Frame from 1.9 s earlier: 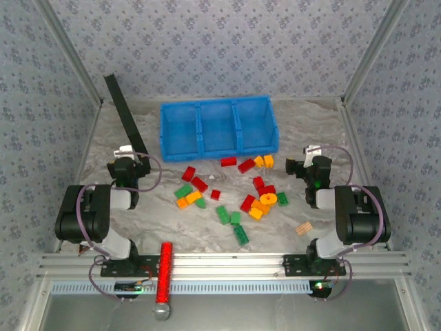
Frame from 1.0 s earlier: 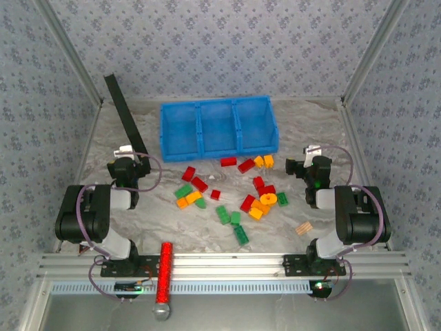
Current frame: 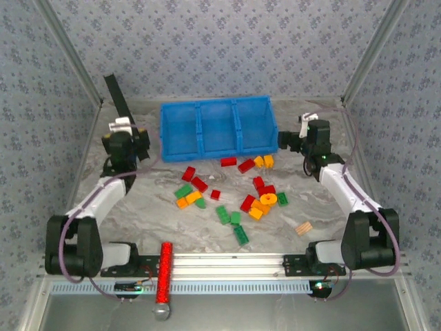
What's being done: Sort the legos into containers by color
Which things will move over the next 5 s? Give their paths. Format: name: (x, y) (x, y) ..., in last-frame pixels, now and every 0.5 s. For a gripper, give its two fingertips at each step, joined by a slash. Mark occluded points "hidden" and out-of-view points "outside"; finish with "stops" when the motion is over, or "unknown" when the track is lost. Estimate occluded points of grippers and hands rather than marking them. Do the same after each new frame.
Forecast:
robot's left gripper: (114, 136)/(140, 132) (116, 126)/(145, 125) (119, 133)/(147, 132) (119, 133)/(147, 132) (120, 134)/(148, 133) (120, 134)/(148, 133) (120, 134)/(148, 133) (120, 133)/(148, 132) (121, 133)/(149, 132) (134, 129)/(162, 132) (149, 131)/(175, 137)
robot's right gripper: (284, 134)/(309, 135) (280, 176)/(301, 182) (279, 202)/(297, 207) (277, 204)/(295, 206) (278, 200)/(291, 201) (277, 200)/(289, 201) (278, 200)/(287, 201) (282, 203)/(291, 204) (267, 153)/(275, 153) (249, 130)/(257, 130) (250, 133)/(260, 133)

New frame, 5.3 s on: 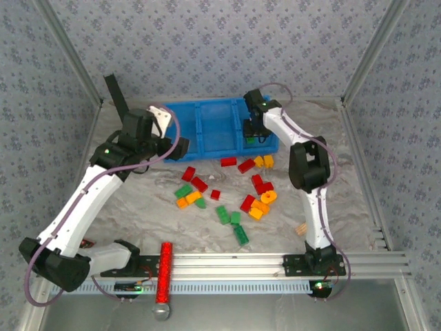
round orange lego: (269, 197) (269, 197) (269, 197) hidden hidden hidden hidden hidden (214, 143) stops
robot's left gripper: (158, 133)/(184, 141) (176, 141)/(199, 152) (191, 147)/(213, 159) (197, 152)/(217, 165) (206, 162)/(227, 174) (202, 168)/(224, 178) (173, 171)/(198, 171) (169, 185)/(191, 178) (176, 186)/(195, 177) (186, 189)/(202, 179) (194, 189)/(206, 182)
robot's right gripper: (250, 134)/(260, 134) (255, 170)/(276, 171) (262, 198)/(283, 203) (263, 199)/(276, 202) (271, 200)/(280, 202) (264, 166)/(273, 167) (218, 134)/(226, 132) (215, 144)/(222, 142) (211, 145)/(222, 142) (210, 134)/(222, 130) (222, 130)/(236, 126)

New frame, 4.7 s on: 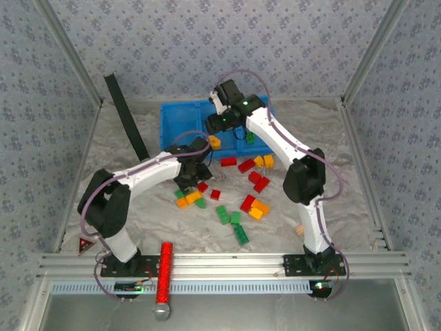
long red lego: (199, 183) (200, 184) (203, 183) (205, 162) (193, 138) (178, 130) (181, 141) (182, 146) stops
robot's left gripper: (190, 189)/(205, 179) (194, 189)/(205, 182) (197, 186)/(206, 181) (200, 183)/(206, 181) (190, 132)/(197, 129) (174, 133)/(181, 131) (177, 146)/(183, 144) (178, 152)/(187, 150) (177, 145)/(188, 142) (168, 133)/(182, 129) (149, 177)/(164, 171)
robot's right gripper: (211, 128)/(224, 124) (229, 134)/(243, 130) (235, 141)/(250, 136) (247, 143)/(262, 139) (235, 171)/(251, 170) (214, 182)/(229, 182) (209, 188)/(225, 188) (209, 195)/(223, 196) (210, 195)/(221, 195) (213, 189)/(220, 188) (188, 149)/(195, 146)

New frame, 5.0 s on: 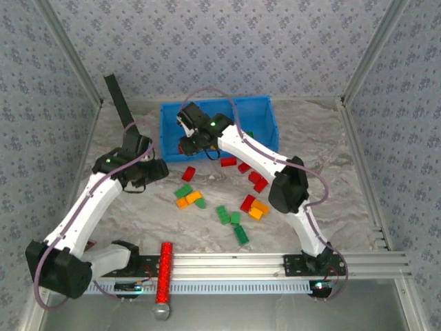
robot's left gripper: (149, 178)/(163, 172) (148, 204)/(162, 196) (153, 208)/(166, 200) (156, 207)/(170, 199) (163, 207)/(177, 200) (169, 209)/(183, 200) (172, 208)/(185, 200) (174, 209)/(180, 205) (179, 184)/(186, 181) (213, 127)/(220, 126) (221, 136)/(228, 136)
robot's right gripper: (188, 149)/(194, 146) (183, 151)/(189, 148) (179, 145)/(185, 141) (178, 146)/(187, 140) (175, 146)/(185, 140) (169, 137)/(179, 131) (182, 143)/(193, 136) (192, 148)/(203, 142) (224, 154)/(237, 148) (244, 210)/(259, 205) (244, 228)/(259, 222)

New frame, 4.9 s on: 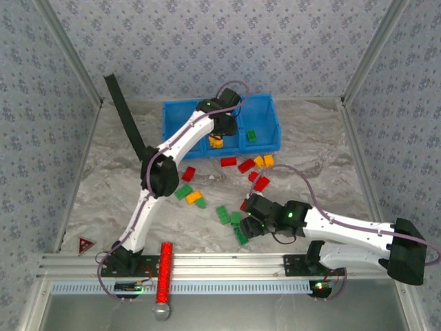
long dark green lego: (241, 235) (241, 235) (241, 235) (241, 235) hidden hidden hidden hidden (263, 135) (263, 135) hidden
robot's left gripper: (222, 132)/(229, 131) (218, 141)/(225, 140) (216, 138)/(228, 138) (214, 118)/(228, 118) (188, 141)/(204, 143) (175, 182)/(191, 177) (179, 193)/(196, 181) (183, 204)/(200, 192) (186, 205)/(204, 193) (186, 204)/(204, 193) (184, 204)/(201, 197)
robot's right gripper: (245, 227)/(260, 221) (243, 229)/(260, 222) (238, 232)/(255, 224) (238, 239)/(251, 231) (245, 232)/(251, 228) (273, 160)/(280, 159) (265, 124)/(272, 123) (256, 128)/(264, 127) (251, 131)/(261, 128) stops

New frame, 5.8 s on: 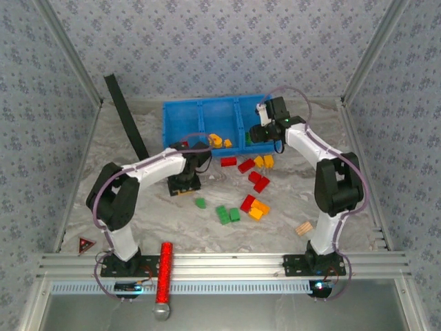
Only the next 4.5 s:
long orange lego: (185, 190) (209, 149) hidden hidden hidden (222, 143) stops
robot's left gripper: (176, 194)/(190, 191) (200, 148)/(214, 145) (215, 133)/(229, 133) (214, 137)/(228, 136) (213, 141)/(229, 140) (212, 143)/(229, 142) (208, 126)/(227, 124) (205, 130)/(224, 128) (203, 131)/(223, 130) (183, 155)/(203, 152)
robot's right gripper: (254, 135)/(266, 132) (261, 160)/(274, 159) (258, 196)/(273, 198) (255, 212)/(272, 215) (250, 214)/(266, 220) (251, 212)/(264, 217) (249, 210)/(263, 215) (249, 210)/(263, 215) (254, 211)/(261, 212) (244, 166)/(252, 166)

